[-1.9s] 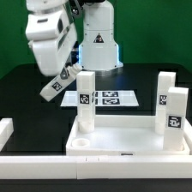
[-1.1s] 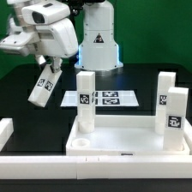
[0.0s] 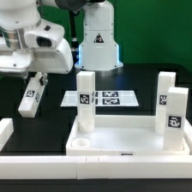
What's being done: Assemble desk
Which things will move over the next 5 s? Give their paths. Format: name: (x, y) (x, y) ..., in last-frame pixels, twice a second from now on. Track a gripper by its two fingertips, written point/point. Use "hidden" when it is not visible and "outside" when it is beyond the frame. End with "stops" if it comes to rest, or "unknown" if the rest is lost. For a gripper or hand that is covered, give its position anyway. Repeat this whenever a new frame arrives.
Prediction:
white desk leg: (32, 96) (36, 106) stops
gripper: (41, 85)/(31, 84) (44, 87)/(23, 84) (34, 80)/(13, 72) (26, 81)/(15, 70) (17, 87)/(26, 72) (9, 89)/(32, 79) (5, 93)/(34, 89) (12, 91)/(33, 96) (16, 90)/(35, 97) (17, 86)/(37, 94) (16, 90)/(37, 96)

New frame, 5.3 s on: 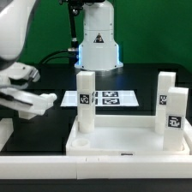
white desk leg: (36, 106) (36, 106) (39, 106) (32, 94) (23, 93) (25, 89) (39, 84) (53, 90) (73, 96) (78, 102) (76, 111)
gripper: (16, 97)/(37, 104) (19, 104)/(38, 112) (24, 106)/(33, 110) (13, 82)/(24, 84) (10, 81)/(22, 82) (3, 79)/(17, 80) (27, 59)/(44, 60) (65, 61)/(82, 62) (68, 68)/(85, 69) (70, 79)/(86, 79) (69, 88)/(85, 89)

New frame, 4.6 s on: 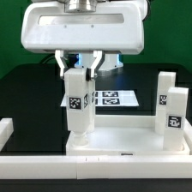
white desk leg: (77, 104) (76, 112) (77, 113) (79, 114) (77, 116) (76, 116) (76, 117) (77, 117) stops
white desk top with attached legs: (128, 137) (125, 136) (125, 136) (125, 135) (125, 135) (125, 136) (129, 138) (131, 139) stops
gripper: (69, 80)/(86, 80) (69, 89)/(85, 90) (73, 90)/(89, 92) (62, 88)/(99, 89) (64, 94)/(96, 95) (71, 94)/(88, 95) (75, 95)/(86, 97) (81, 94)/(87, 98) (86, 95)/(85, 100) (75, 94)/(93, 102) (65, 95)/(98, 99)

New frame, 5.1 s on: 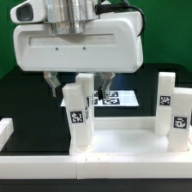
white desk leg: (78, 117) (81, 117) (82, 118) (83, 118) (85, 117) stops
gripper: (63, 96)/(99, 99) (74, 98)/(88, 99) (81, 98)/(86, 102) (85, 98)/(83, 103) (92, 100)/(85, 106) (88, 99)/(100, 108) (71, 99)/(102, 104) (80, 100)/(90, 103) (88, 100)/(86, 104) (93, 101)/(84, 106) (92, 97)/(95, 108)

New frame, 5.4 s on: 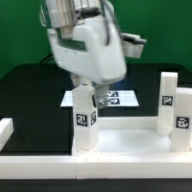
gripper: (80, 96)/(99, 105) (77, 98)/(100, 103) (82, 98)/(85, 103) (84, 98)/(81, 103) (77, 98)/(95, 106) (66, 102)/(103, 104) (76, 102)/(91, 105) (81, 102)/(83, 106) (81, 100)/(87, 108) (72, 102)/(99, 107) (64, 104)/(99, 105)

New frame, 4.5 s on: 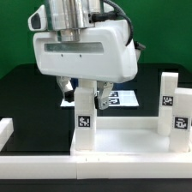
gripper: (72, 102)/(99, 107) (64, 104)/(99, 105) (78, 103)/(90, 106) (85, 103)/(84, 107) (80, 99)/(91, 106) (72, 99)/(99, 104) (64, 102)/(102, 101) (75, 101)/(90, 103) (81, 101)/(88, 105) (89, 102)/(84, 106) (90, 101)/(80, 107)

